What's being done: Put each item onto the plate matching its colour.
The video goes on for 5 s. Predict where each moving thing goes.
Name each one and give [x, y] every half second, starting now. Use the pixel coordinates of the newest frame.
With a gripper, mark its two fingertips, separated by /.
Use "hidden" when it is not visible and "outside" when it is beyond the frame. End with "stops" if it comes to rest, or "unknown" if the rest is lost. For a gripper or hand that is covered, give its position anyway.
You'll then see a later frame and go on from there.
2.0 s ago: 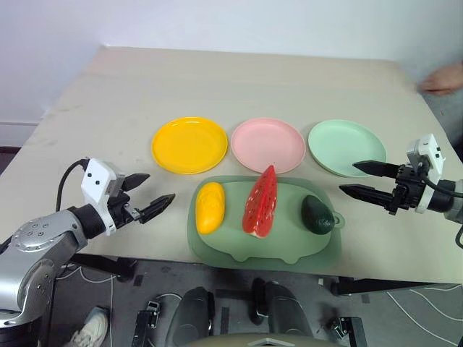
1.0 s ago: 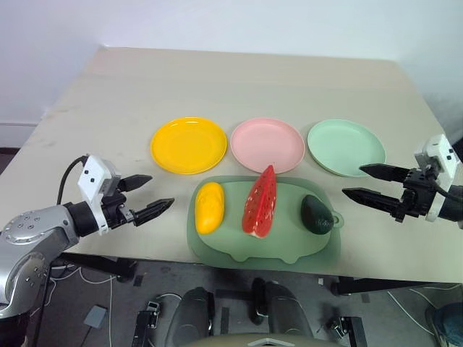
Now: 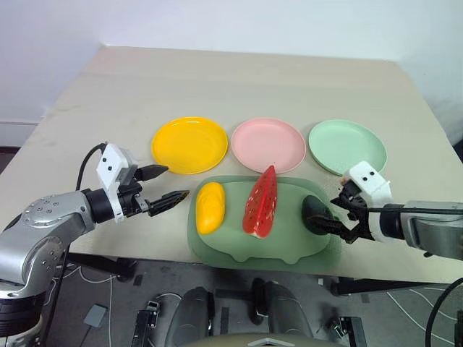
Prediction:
dark green avocado: [318, 215] [315, 206] [325, 174] [343, 146] [346, 148] stops
red watermelon slice: [260, 204] [260, 204] [259, 204] [255, 205] [255, 205] [255, 205] [255, 209] [276, 213] [277, 213] [273, 183] [265, 144]
left gripper: [169, 168]/[190, 191] [167, 171]/[188, 194] [161, 173]/[183, 195] [159, 171]/[182, 194] [161, 170]/[183, 192] [165, 166]/[185, 188] [164, 168]/[185, 190] [163, 168]/[184, 191] [163, 170]/[184, 192] [162, 169]/[183, 191] [158, 169]/[180, 191]
right gripper: [330, 201]/[307, 219] [320, 198]/[300, 219] [327, 168]/[312, 186] [339, 140]/[331, 155] [300, 152]/[285, 170] [267, 168]/[248, 188] [266, 176]/[249, 200] [273, 187]/[260, 207] [275, 203]/[265, 220] [272, 176]/[263, 191] [263, 133]/[255, 147]

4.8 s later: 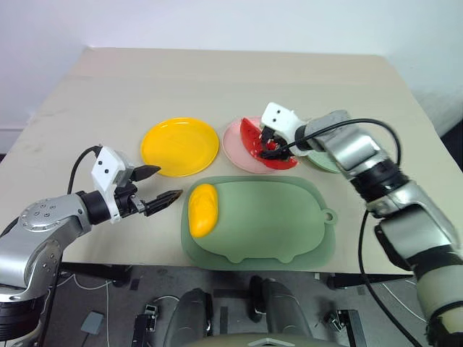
yellow mango: [203, 210] [203, 210] [204, 210] [209, 206] [212, 197] [211, 190] [211, 189] [211, 189] [211, 189] [211, 189] [204, 151]
left gripper: [161, 168]/[183, 190] [153, 170]/[176, 193] [180, 184]/[201, 205] [199, 196]/[218, 215] [199, 200]/[213, 213] [189, 199]/[203, 214] [183, 183]/[197, 210] [194, 162]/[195, 193] [208, 167]/[202, 197] [214, 178]/[210, 206] [202, 145]/[211, 170]
right gripper: [265, 140]/[257, 154] [260, 123]/[251, 137] [272, 91]/[259, 123] [290, 117]/[280, 155] [298, 174]/[291, 207] [293, 185]/[285, 215] [291, 183]/[281, 212] [287, 183]/[274, 211] [286, 186]/[271, 212] [285, 189]/[271, 216] [285, 191]/[271, 219]

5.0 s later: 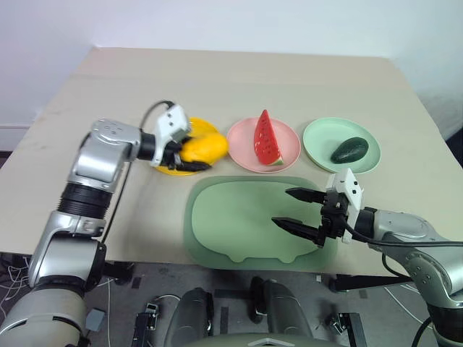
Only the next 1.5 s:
yellow mango: [203, 148] [170, 140] [182, 145] [184, 144]
left gripper: [200, 142]/[211, 167] [163, 136]/[181, 152] [160, 137]/[182, 152] [132, 160]/[157, 178]
right gripper: [285, 191]/[271, 219] [288, 186]/[274, 215] [302, 182]/[289, 210] [328, 169]/[313, 194]

